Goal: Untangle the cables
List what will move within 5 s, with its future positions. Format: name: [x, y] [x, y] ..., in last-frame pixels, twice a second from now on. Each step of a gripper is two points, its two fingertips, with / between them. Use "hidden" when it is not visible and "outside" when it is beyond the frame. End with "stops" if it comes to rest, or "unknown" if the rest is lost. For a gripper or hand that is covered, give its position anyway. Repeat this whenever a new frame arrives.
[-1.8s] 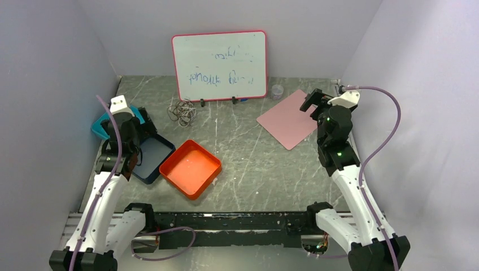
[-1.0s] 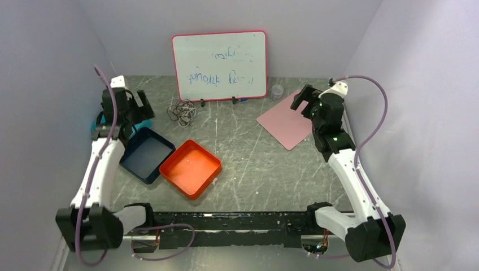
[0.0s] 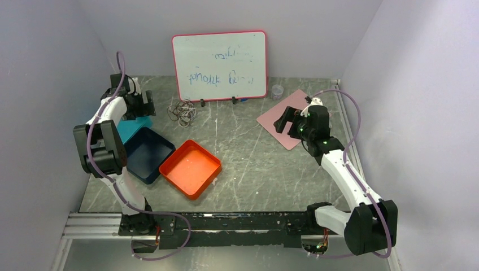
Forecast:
teal tray: [123, 126] [123, 126] [123, 126] [129, 130] [153, 132] [160, 131] stops
dark blue tray: [147, 155] [147, 155] [147, 155] [150, 159] [157, 170] [158, 173] stops
orange tray: [190, 169] [190, 169] [190, 169] [195, 174] [207, 183] [210, 186] stops
tangled cable bundle: [183, 112] [183, 112] [183, 112] [183, 112] [183, 112] [186, 112] [186, 113] [186, 114] [191, 117] [211, 131] [233, 144]
thin black cable: [183, 112] [183, 112] [183, 112] [183, 112] [183, 112] [186, 112] [186, 113] [186, 114] [191, 117] [210, 131] [230, 144]
robot's left gripper: [137, 119]/[156, 115] [141, 124]/[159, 120] [141, 129]/[159, 125] [146, 133]/[165, 130] [169, 137]/[188, 135] [170, 126]/[189, 125] [175, 98]/[194, 99] [179, 106]/[197, 108] [191, 111]/[200, 113] [224, 129]/[227, 131] [249, 147]/[255, 151]
robot's right gripper: [275, 123]/[294, 128] [275, 124]/[293, 128] [274, 124]/[293, 129] [273, 125]/[292, 129] [273, 125]/[291, 129] [273, 126]/[292, 130] [274, 126]/[292, 130] [274, 126]/[293, 130] [274, 126]/[293, 130] [277, 126]/[296, 130] [287, 125]/[306, 131]

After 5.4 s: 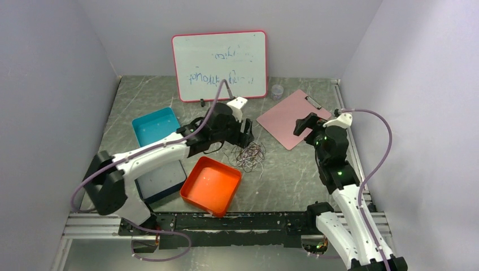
robot's left gripper: [240, 131]/[254, 139] [217, 130]/[235, 138] [203, 133]/[222, 141] [200, 134]/[218, 141] [208, 144]/[226, 149] [211, 148]/[225, 151] [219, 150]/[227, 152] [228, 146]/[228, 146] [234, 138]/[234, 138] [234, 138]/[234, 138] [234, 127]/[234, 127]
robot's right gripper: [299, 120]/[319, 128] [309, 131]/[329, 141] [297, 133]/[318, 137] [296, 130]/[317, 134] stops

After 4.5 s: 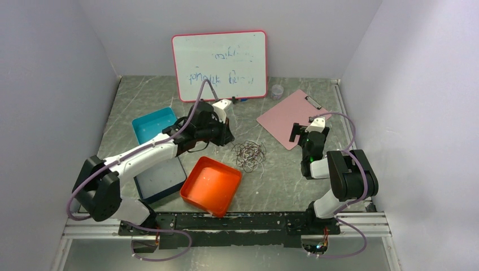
tangled cable bundle: [249, 155] [251, 155] [251, 153] [242, 150] [223, 146] [229, 140] [232, 138] [231, 140] [231, 143] stops
thin black cable: [246, 153] [246, 148] [245, 140] [238, 127] [227, 115] [232, 109] [234, 107] [232, 100] [229, 93] [225, 88] [224, 85]
robot's left gripper: [234, 138]/[234, 138] [234, 127]/[234, 127] [235, 101]/[236, 102] [235, 65]/[235, 65] [237, 50]/[237, 50] [239, 45]/[240, 45] [240, 41]/[240, 41] [236, 31]/[236, 31] outside outside outside
robot's right gripper: [296, 128]/[316, 131] [296, 128]/[316, 131] [296, 128]/[316, 131] [296, 128]/[316, 131] [301, 118]/[321, 123] [291, 93]/[310, 97] [232, 114]/[247, 104] [220, 112]/[229, 107] [223, 125]/[229, 123] [230, 136]/[240, 134] [228, 136]/[243, 129]

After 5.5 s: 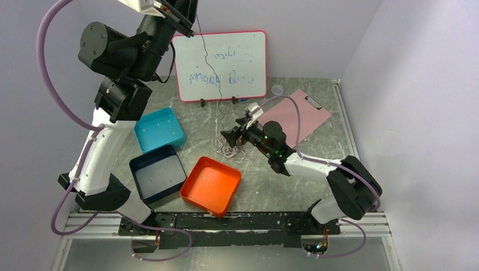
tangled cable bundle: [231, 145] [229, 138] [229, 129] [228, 126] [241, 142] [242, 146] [241, 147] [242, 147] [243, 148] [249, 150] [255, 148]
thin black cable: [219, 86] [225, 82] [232, 77] [229, 86] [235, 110] [241, 119] [247, 125] [256, 130] [259, 128] [267, 124] [278, 113]
robot's left gripper: outside outside [190, 10]/[190, 10] [197, 45]/[197, 45] [204, 66]/[204, 66] [231, 69]/[232, 69] [218, 96]/[231, 99] [239, 111]/[249, 122] [253, 125]/[261, 135] [253, 148]/[256, 151] [254, 151]/[255, 152]
robot's right gripper: [221, 131]/[235, 120] [216, 123]/[220, 119] [221, 104]/[221, 104] [228, 87]/[228, 87] [234, 94]/[234, 94] [243, 93]/[243, 93] [251, 113]/[251, 113] [257, 107]/[257, 107] [257, 107]/[257, 107] [267, 101]/[267, 101] [278, 78]/[279, 78]

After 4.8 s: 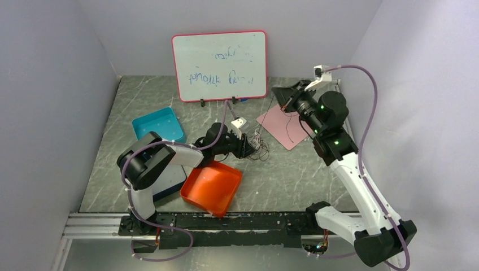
thin black cable: [275, 118] [282, 107] [309, 101] [306, 113] [291, 119] [288, 121] [243, 125] [202, 114] [172, 118] [163, 125] [161, 129]
robot's left gripper: [255, 149]/[257, 152] [253, 153]/[253, 154] [251, 155]/[251, 156] [248, 151]/[251, 152] [233, 127]/[243, 133] [179, 118]/[194, 119] [149, 123]/[165, 121] [126, 130]/[143, 127] [118, 139]/[135, 134] [120, 141]/[136, 137] [122, 141]/[138, 137]
robot's right gripper: [273, 88]/[274, 88] [287, 70]/[287, 70] [319, 56]/[319, 56] [322, 58]/[322, 58] [296, 75]/[296, 74] [278, 78]/[279, 78] [228, 94]/[228, 94] [175, 80]/[175, 80] [143, 87]/[143, 87] [137, 103]/[138, 103] [144, 116]/[145, 115]

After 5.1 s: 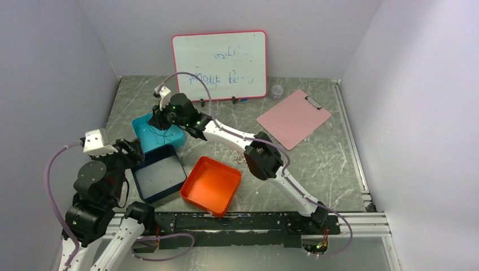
thin black cable: [161, 130] [154, 120] [158, 121] [158, 122] [158, 122] [158, 122] [158, 122] [158, 121] [159, 119] stops
robot's left gripper: [122, 141]/[138, 137] [128, 140]/[144, 136] [145, 132]/[161, 129] [140, 105]/[155, 99] [133, 101]/[147, 94] [134, 102]/[148, 98] [136, 99]/[150, 99] [142, 99]/[154, 101] [144, 98]/[154, 100] [151, 98]/[151, 98] [141, 79]/[141, 79]
robot's right gripper: [148, 123]/[150, 121] [159, 128]/[164, 123] [186, 121]/[193, 116] [222, 146]/[230, 142] [232, 156]/[240, 152] [233, 156]/[241, 153] [232, 160]/[240, 155] [229, 163]/[237, 159] stops

